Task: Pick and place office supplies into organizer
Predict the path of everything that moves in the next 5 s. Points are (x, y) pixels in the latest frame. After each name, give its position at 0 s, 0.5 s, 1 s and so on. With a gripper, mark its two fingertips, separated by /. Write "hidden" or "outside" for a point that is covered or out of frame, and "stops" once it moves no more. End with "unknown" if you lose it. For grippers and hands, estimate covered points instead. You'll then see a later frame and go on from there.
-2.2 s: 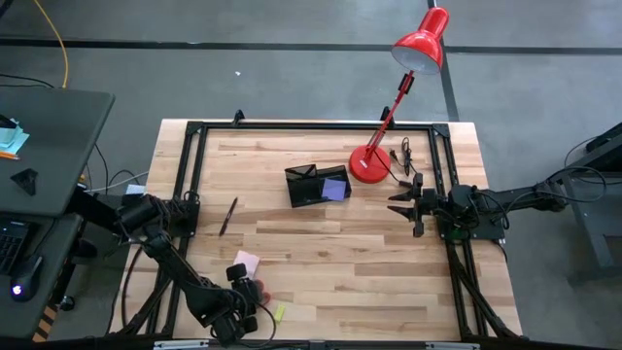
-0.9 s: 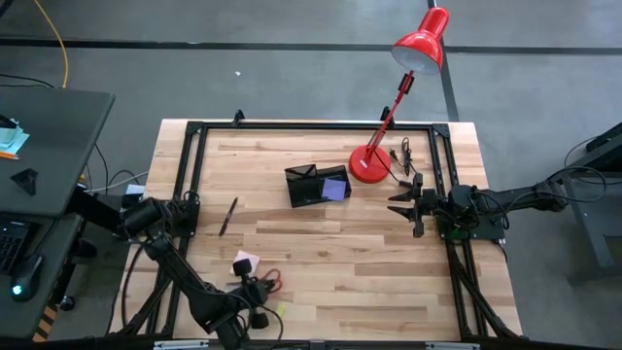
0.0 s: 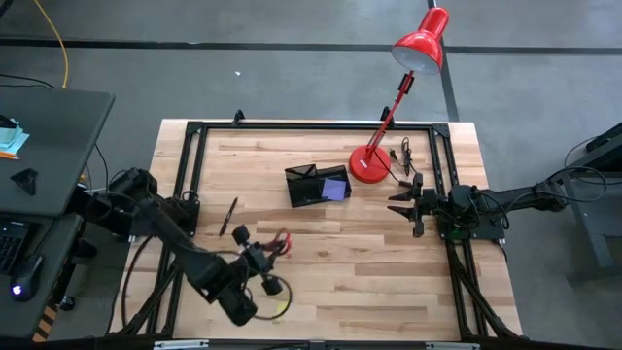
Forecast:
red-handled scissors: (276, 249) (306, 230) (336, 211) (335, 175) (324, 156) (318, 153) (318, 153) (316, 155) (312, 156) (317, 162) (320, 168)
robot's left gripper: (284, 239)/(285, 241) (311, 221)/(312, 223) (343, 207)/(344, 209) (343, 163)/(343, 165) (326, 147)/(327, 149) (322, 144)/(322, 145) (321, 142)/(321, 143) (319, 145)/(319, 146) (316, 147)/(316, 148) (319, 151)/(321, 154) (321, 156)/(323, 161)

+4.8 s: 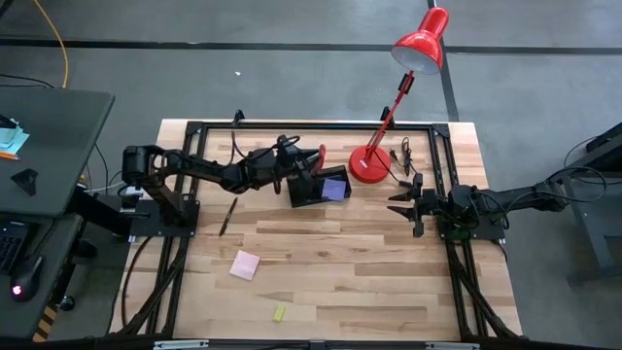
red-handled scissors: (317, 163) (324, 175) stops
robot's left gripper: (319, 151)/(322, 155) (315, 173)/(317, 178) (279, 189)/(283, 193) (258, 201)/(262, 204) (247, 202)/(251, 205) (245, 208)/(248, 211) (240, 210)/(243, 212) (236, 203)/(240, 205) (245, 202)/(247, 203) (238, 206)/(240, 207) (231, 207)/(237, 209)

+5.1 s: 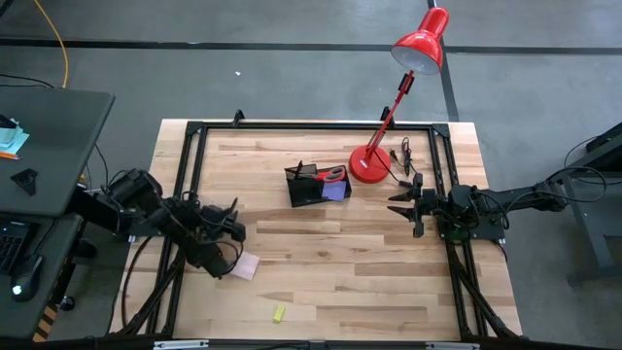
black pen: (228, 217) (230, 218) (232, 219) (234, 221) (238, 223) (248, 228) (264, 239) (281, 251) (293, 253) (302, 250) (306, 249)
robot's left gripper: (230, 208)/(236, 211) (231, 212)/(238, 215) (235, 213)/(238, 215) (237, 214)/(239, 215) (242, 216)/(244, 217) (251, 222)/(253, 223) (263, 232)/(264, 233) (289, 249)/(290, 250) (298, 249)/(299, 250) (308, 250)/(309, 251) (313, 247)/(313, 249)
robot's right gripper: (386, 206)/(387, 199) (386, 206)/(387, 199) (386, 206)/(387, 199) (386, 206)/(387, 199) (386, 206)/(387, 199) (386, 206)/(387, 199) (386, 206)/(387, 199) (386, 206)/(387, 199) (387, 214)/(386, 208) (381, 226)/(381, 221) (361, 238)/(359, 231)

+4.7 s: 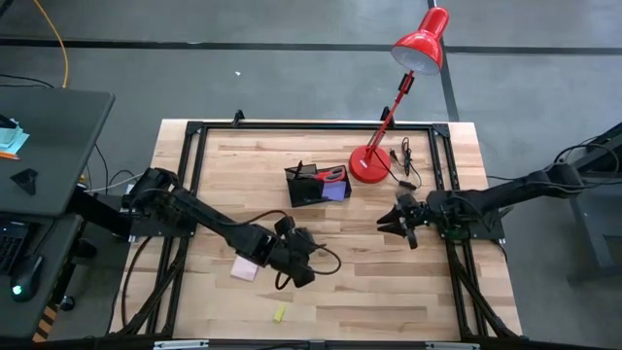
black pen: (306, 249) (307, 249) (307, 249) (308, 248) (308, 248) (309, 247) (309, 245) (307, 241) (297, 244) (293, 244) (293, 248)
robot's left gripper: (312, 248)/(313, 250) (312, 247)/(313, 249) (312, 248)/(313, 250) (314, 248)/(314, 249) (315, 248)/(316, 250) (316, 248)/(317, 250) (315, 243)/(317, 247) (308, 237)/(312, 247) (288, 299)/(287, 308) (264, 285)/(264, 289) (271, 245)/(272, 250)
robot's right gripper: (377, 228)/(376, 223) (349, 250)/(346, 242) (332, 257)/(329, 248) (326, 252)/(323, 243) (324, 252)/(321, 244) (323, 251)/(321, 245) (321, 245)/(320, 244) (320, 241)/(319, 240) (315, 243)/(315, 242) (311, 242)/(311, 241) (310, 246)/(310, 245)

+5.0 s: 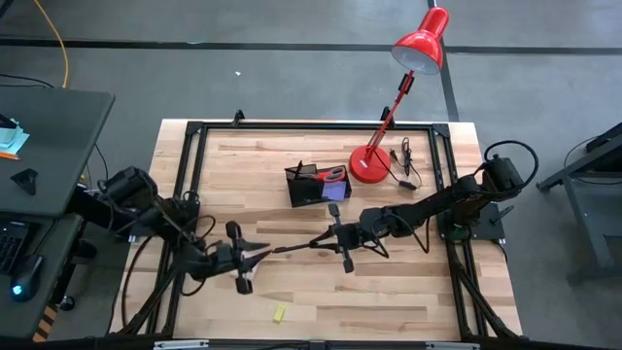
black pen: (293, 248) (293, 249) (294, 254) (295, 259) (298, 264) (297, 259) (294, 254) (294, 252) (294, 250) (294, 243) (296, 229)
robot's left gripper: (270, 246)/(271, 251) (271, 231)/(273, 235) (282, 241)/(283, 246) (281, 257)/(281, 263) (282, 261)/(282, 273) (284, 255)/(284, 275) (285, 253)/(287, 268) (292, 248)/(293, 255) (292, 250)/(292, 252) (292, 244)/(292, 245) (293, 231)/(293, 233)
robot's right gripper: (310, 246)/(310, 245) (310, 248)/(310, 247) (312, 254)/(311, 253) (312, 254)/(311, 253) (314, 260)/(313, 259) (311, 253)/(311, 251) (310, 252)/(310, 251) (310, 251)/(310, 250) (310, 249)/(310, 248) (310, 245)/(310, 239) (321, 243)/(321, 232)

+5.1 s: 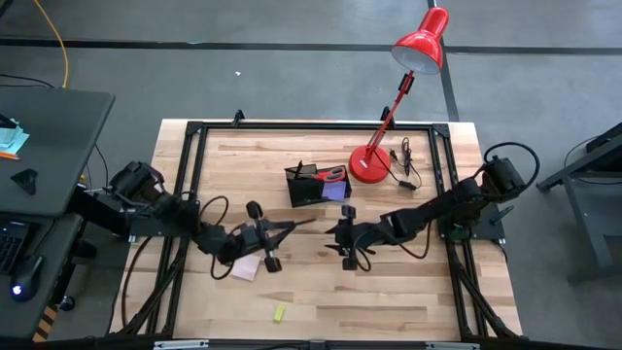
black pen: (296, 225) (294, 193) (294, 183) (295, 177) stops
robot's left gripper: (295, 222)/(296, 225) (296, 187)/(298, 189) (293, 169)/(295, 170) (297, 169)/(299, 170) (303, 169)/(310, 179) (304, 230)/(305, 242) (284, 282)/(281, 295) (275, 294)/(272, 307) stops
robot's right gripper: (324, 245)/(324, 234) (332, 258)/(331, 248) (333, 260)/(333, 251) (333, 261)/(333, 251) (333, 261)/(333, 251) (332, 271)/(331, 261) (311, 271)/(310, 261) (287, 262)/(287, 252) (282, 252)/(285, 243) (286, 258)/(289, 250) (293, 259)/(294, 251)

